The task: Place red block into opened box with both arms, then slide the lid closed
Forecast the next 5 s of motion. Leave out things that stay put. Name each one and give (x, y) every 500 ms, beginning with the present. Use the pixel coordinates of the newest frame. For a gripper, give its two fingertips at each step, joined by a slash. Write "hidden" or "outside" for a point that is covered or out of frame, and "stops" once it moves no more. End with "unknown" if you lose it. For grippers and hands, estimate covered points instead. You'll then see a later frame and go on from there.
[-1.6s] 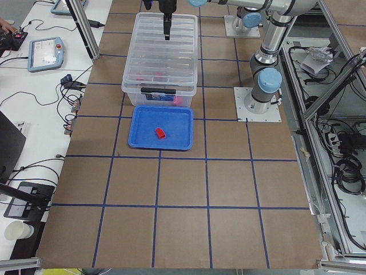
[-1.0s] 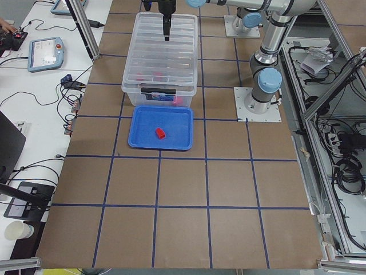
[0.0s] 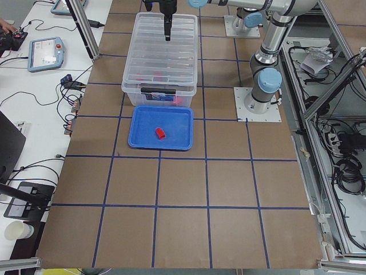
clear ribbed plastic lid: (163, 48) (163, 48) (163, 47) (164, 44) (165, 36) (166, 29) stops
robot's left gripper: (168, 41)/(169, 30) (168, 41)/(169, 30) (169, 41)/(170, 30) (169, 41)/(170, 29) (169, 41)/(170, 30) (169, 43)/(170, 31) (170, 53)/(170, 41) (172, 86)/(168, 73) (162, 119)/(162, 104) (155, 135)/(159, 121) (144, 131)/(153, 119)
robot's right gripper: (162, 12)/(163, 6) (167, 19)/(167, 12) (167, 19)/(167, 11) (165, 15)/(166, 7) (164, 8)/(164, 0) (164, 3)/outside (163, 2)/outside outside outside outside outside

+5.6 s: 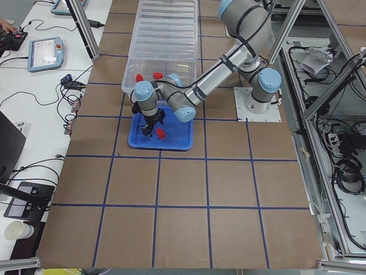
red block: (161, 133) (161, 133) (160, 133) (156, 125) (151, 117) (148, 102) (152, 79) (158, 75) (159, 75) (160, 77) (162, 80)
robot's left gripper: (152, 136)/(162, 125) (159, 136)/(170, 126) (154, 137)/(165, 128) (156, 135)/(160, 131) (149, 126)/(154, 123) (141, 103)/(146, 98) (147, 80)/(150, 76) (154, 80)/(155, 76) (154, 79)/(155, 76) (155, 81)/(156, 77) (158, 84)/(158, 80)

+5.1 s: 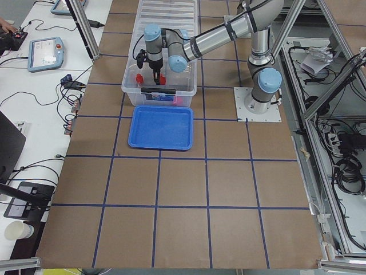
clear ribbed plastic lid: (166, 27) (166, 27) (166, 27) (166, 29) (165, 32) (165, 35) (164, 44) (163, 47) (163, 50) stops
robot's left gripper: (158, 85)/(158, 81) (160, 92)/(160, 88) (158, 95)/(158, 90) (155, 89)/(155, 78) (161, 73)/(161, 62) (168, 51)/(170, 41) (171, 37)/(174, 27) (171, 39)/(173, 27) (168, 44)/(169, 33) stops
robot's right gripper: outside outside outside (170, 1)/outside (169, 3)/outside (168, 8)/(167, 1) (167, 14)/(166, 7) (166, 17)/(165, 10) (166, 7)/outside outside outside

